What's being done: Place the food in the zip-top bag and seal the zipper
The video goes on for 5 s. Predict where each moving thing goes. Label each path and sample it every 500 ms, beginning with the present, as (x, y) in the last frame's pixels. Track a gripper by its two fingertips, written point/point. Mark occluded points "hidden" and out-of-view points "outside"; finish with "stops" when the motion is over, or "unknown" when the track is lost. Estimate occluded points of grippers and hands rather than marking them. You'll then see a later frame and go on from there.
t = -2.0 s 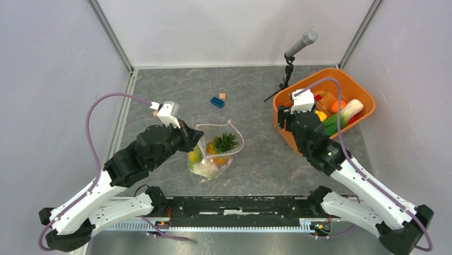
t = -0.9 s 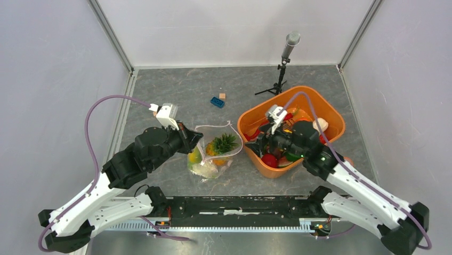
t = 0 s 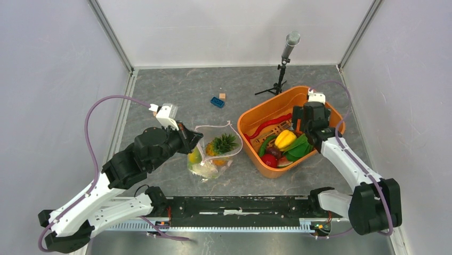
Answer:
toy orange: hidden hidden hidden hidden hidden (244, 142) (235, 142) (220, 144) (211, 145) (208, 146) (206, 147)
robot's left gripper: (202, 134)/(202, 134) (203, 134)/(203, 134) (204, 134)/(204, 134) (204, 134)/(204, 134) (204, 134)/(204, 134) (209, 135)/(209, 135) (211, 136)/(211, 136) (208, 137)/(208, 137) (201, 135)/(201, 135) stops
robot's right gripper: (297, 122)/(317, 124) (292, 124)/(310, 124) (290, 118)/(309, 119) (289, 118)/(303, 118) (286, 113)/(300, 111) (251, 137)/(258, 123) (218, 153)/(224, 136) (212, 148)/(222, 130) (218, 146)/(224, 132) (260, 116)/(274, 111) (284, 132)/(299, 131)

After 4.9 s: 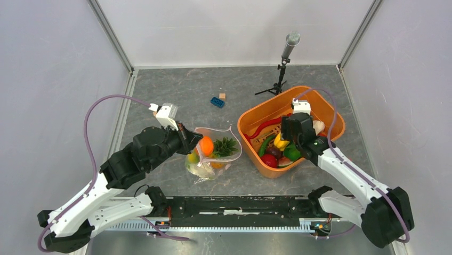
yellow bell pepper: (282, 141) (278, 142) (275, 144) (273, 143) (271, 142) (271, 142) (270, 141) (269, 140) (269, 140) (272, 138) (277, 134)
green chili pepper: (266, 144) (265, 139) (263, 135) stops
robot's right gripper: (284, 130)/(299, 130) (279, 130)/(290, 130) (283, 121)/(286, 121) (272, 138)/(289, 136) (270, 136)/(280, 134) (269, 130)/(282, 127) (266, 139)/(279, 136) (272, 130)/(279, 128) (266, 142)/(281, 137) (272, 133)/(282, 130) (275, 122)/(290, 117)

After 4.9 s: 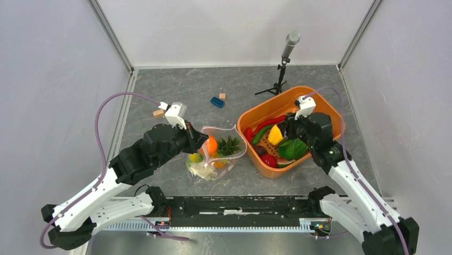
clear zip-top bag: (215, 152) (215, 152) (215, 152) (215, 152) (215, 152) (215, 153) (213, 153) (211, 154) (213, 152) (215, 145) (212, 141)
yellow bell pepper: (277, 134) (276, 132) (275, 131) (278, 123) (263, 125) (241, 135) (222, 146) (219, 150) (218, 148) (214, 143) (208, 147)
toy pineapple: (225, 151) (225, 151) (225, 151) (225, 151) (225, 151) (225, 152) (223, 154) (221, 155) (222, 152) (223, 146) (216, 142)
robot's left gripper: (207, 135)/(207, 135) (207, 135)/(207, 135) (207, 136)/(207, 136) (207, 136)/(207, 136) (208, 136)/(208, 136) (211, 137)/(211, 137) (210, 136)/(210, 136) (205, 136)/(205, 136) (205, 136)/(205, 136) (197, 126)/(197, 126) (198, 136)/(198, 136)
robot's right gripper: (278, 124)/(285, 122) (273, 135)/(291, 132) (269, 129)/(281, 128) (272, 122)/(285, 120) (262, 125)/(272, 115) (234, 147)/(238, 131) (220, 158)/(225, 141) (225, 156)/(232, 133) (233, 144)/(241, 135) (231, 126)/(231, 126) (219, 128)/(219, 128)

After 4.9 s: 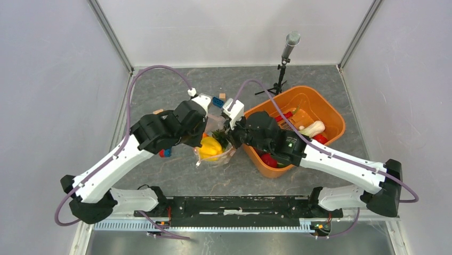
clear zip-top bag: (215, 141) (202, 142) (205, 144) (204, 151) (208, 154) (208, 153) (201, 147) (203, 145) (203, 145) stops
toy orange: (203, 142) (188, 149) (192, 153) (191, 155) (196, 155) (197, 153) (190, 147) (192, 148) (192, 149) (192, 151) (193, 153)
yellow bell pepper: (210, 147) (202, 147) (209, 147) (210, 155) (214, 160) (215, 159) (209, 151) (212, 147) (212, 149) (212, 151) (214, 154)
green chili pepper: hidden hidden (261, 133) (261, 133) (261, 133) (261, 133) (261, 133) (262, 133) (264, 132) (267, 126) (270, 115)
toy pineapple: (218, 142) (208, 140) (208, 138) (210, 146) (215, 152) (216, 150) (208, 142) (210, 139) (209, 140) (210, 141) (211, 144)
robot's left gripper: (200, 137)/(200, 137) (192, 135)/(192, 135) (193, 136)/(193, 136) (195, 140)/(195, 140) (200, 139)/(200, 139) (199, 136)/(199, 136) (190, 129)/(190, 129) (194, 129)/(194, 129) (194, 130)/(194, 130) (192, 132)/(192, 132) (196, 134)/(196, 134)
robot's right gripper: (219, 131)/(219, 131) (215, 124)/(215, 124) (217, 115)/(217, 115) (215, 129)/(223, 120) (266, 111)/(285, 106) (298, 123)/(317, 126) (273, 120)/(287, 119) (258, 124)/(269, 126) (263, 131)/(273, 137) (270, 127)/(270, 128) (273, 116)/(275, 116)

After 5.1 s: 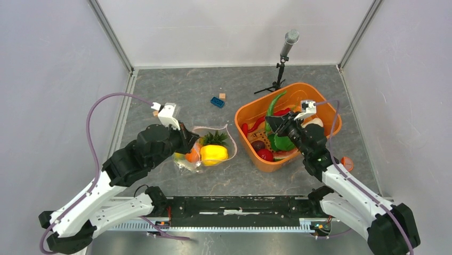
toy orange: (193, 154) (196, 158) (197, 159) (199, 159) stops
green chili pepper: (271, 111) (251, 123) hidden hidden (225, 144) (222, 143) (221, 143) (219, 144) (218, 144) (216, 144) (214, 145)
robot's left gripper: (198, 135)/(198, 135) (203, 137)/(203, 137) (204, 136)/(204, 136) (208, 138)/(208, 138) (208, 137)/(208, 137) (205, 136)/(205, 136) (205, 136)/(205, 136) (206, 136)/(206, 136) (201, 135)/(201, 135) stops
robot's right gripper: (267, 117)/(269, 117) (239, 144)/(240, 141) (229, 155)/(230, 152) (229, 151)/(230, 147) (221, 149)/(225, 140) (225, 147)/(234, 131) (236, 151)/(241, 145) (225, 149)/(229, 144) (236, 141)/(248, 130) (233, 148)/(234, 147) (232, 142)/(232, 142)

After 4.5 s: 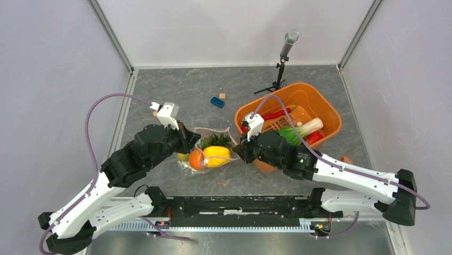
clear zip-top bag: (208, 150) (210, 149) (211, 148) (213, 147) (216, 150) (220, 153) (223, 155) (226, 158) stops
toy orange: (198, 160) (201, 162) (204, 163) (207, 165) hidden hidden hidden hidden (210, 166) stops
yellow bell pepper: (217, 156) (218, 155) (219, 155) (220, 154) (224, 157) (227, 160) (232, 161) (238, 161) stops
green chili pepper: (216, 144) (214, 145) (212, 145) (210, 145) (211, 152) (212, 158) (213, 165) (213, 172) (213, 176) stops
toy pineapple: (215, 145) (214, 143) (214, 141) (214, 139) (216, 142) (218, 145) (218, 149) (217, 152) stops
robot's left gripper: (200, 135)/(200, 135) (200, 136)/(200, 136) (193, 134)/(208, 136) (183, 126)/(202, 132) (172, 121)/(192, 129) (165, 120)/(186, 127) (188, 127)/(205, 142) (201, 131)/(212, 154) (208, 139)/(218, 159) (196, 132)/(208, 155) (211, 138)/(217, 152)
robot's right gripper: (233, 147)/(233, 147) (232, 142)/(232, 142) (231, 135)/(231, 135) (232, 129)/(232, 129) (232, 132)/(232, 132) (227, 130)/(227, 130) (222, 138)/(222, 138) (221, 134)/(221, 134) (213, 131)/(213, 131) stops

